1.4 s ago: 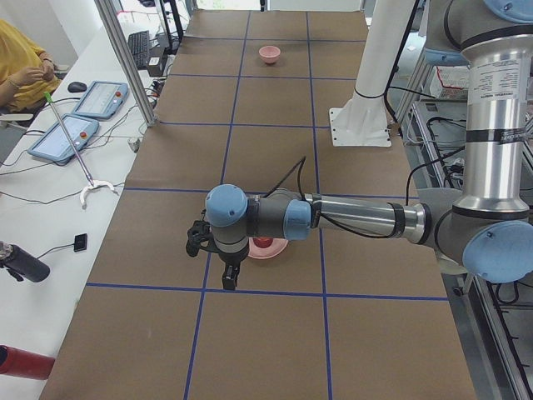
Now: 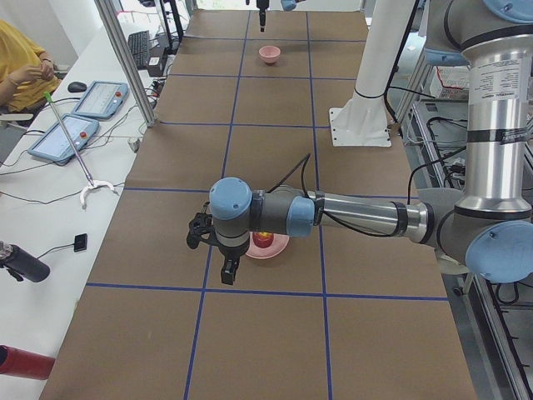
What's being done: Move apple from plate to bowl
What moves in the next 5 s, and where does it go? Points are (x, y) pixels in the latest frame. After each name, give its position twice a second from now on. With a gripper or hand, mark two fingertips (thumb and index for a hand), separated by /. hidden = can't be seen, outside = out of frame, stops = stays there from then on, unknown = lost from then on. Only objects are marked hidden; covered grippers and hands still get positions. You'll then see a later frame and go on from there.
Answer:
small pink bowl: (269, 54) (269, 54) (269, 54) (265, 55) (259, 66) (259, 93) (260, 110) (261, 118) stops
robot's left gripper: (231, 279)/(239, 250) (231, 279)/(240, 250) (234, 282)/(242, 252) (235, 282)/(242, 252) (236, 283)/(244, 254) (237, 285)/(245, 255) (238, 285)/(245, 255) (237, 285)/(245, 255) (232, 276)/(241, 247) (223, 269)/(236, 241) (222, 257)/(237, 232)
robot's right gripper: (263, 33)/(262, 26) (268, 47)/(268, 42) (272, 52)/(271, 49) (269, 52)/(269, 52) (258, 64)/(258, 63) (259, 92)/(259, 92) (263, 110)/(264, 109) (265, 114)/(265, 113) (255, 109)/(259, 102) (237, 78)/(241, 71) (237, 42)/(237, 34)

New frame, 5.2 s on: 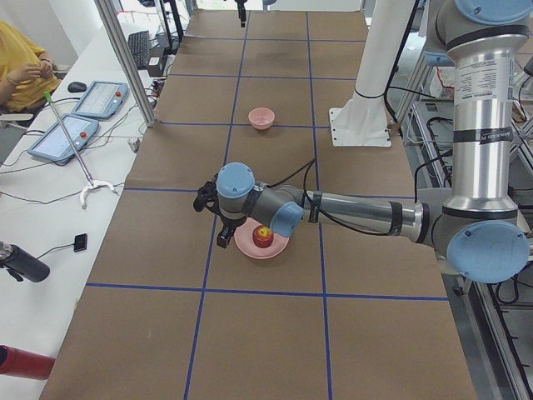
red apple: (263, 237) (263, 237) (263, 237) (263, 237) (263, 237) (263, 237) (264, 234) (263, 210) (261, 167) (259, 123) (260, 119)
robot's left gripper: (226, 242)/(239, 218) (235, 232)/(246, 211) (244, 234)/(255, 215) (251, 239)/(262, 220) (256, 244)/(266, 225) (258, 249)/(268, 230) (260, 247)/(270, 230) (259, 231)/(269, 215) (253, 188)/(260, 172) (259, 133)/(262, 120) (262, 118)/(262, 106)
robot's right gripper: (245, 28)/(242, 20) (258, 15)/(254, 9) stops

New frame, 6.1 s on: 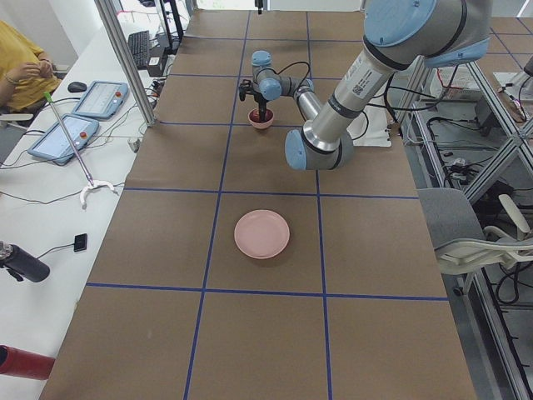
hand on the left: (35, 63)/(42, 68) (33, 62)/(39, 66) (30, 61)/(36, 65) (29, 61)/(35, 65) (31, 66)/(38, 70) (36, 69)/(43, 73) (43, 68)/(50, 71) (49, 66)/(55, 70) (51, 65)/(58, 69) stops
hand on the right: (42, 68)/(44, 78) (42, 68)/(44, 78) (41, 68)/(43, 78) (41, 68)/(43, 78) (43, 71)/(44, 81) (45, 72)/(46, 81) (47, 70)/(49, 79) (52, 68)/(53, 77) (54, 67)/(56, 76) stops
robot's left gripper: (262, 125)/(263, 112) (263, 121)/(264, 108) (263, 120)/(264, 106) (257, 150)/(263, 135) (244, 194)/(255, 176) (236, 250)/(241, 222) (234, 263)/(243, 235) (230, 274)/(245, 248) (228, 271)/(244, 246) (229, 274)/(245, 248) (232, 276)/(247, 250)

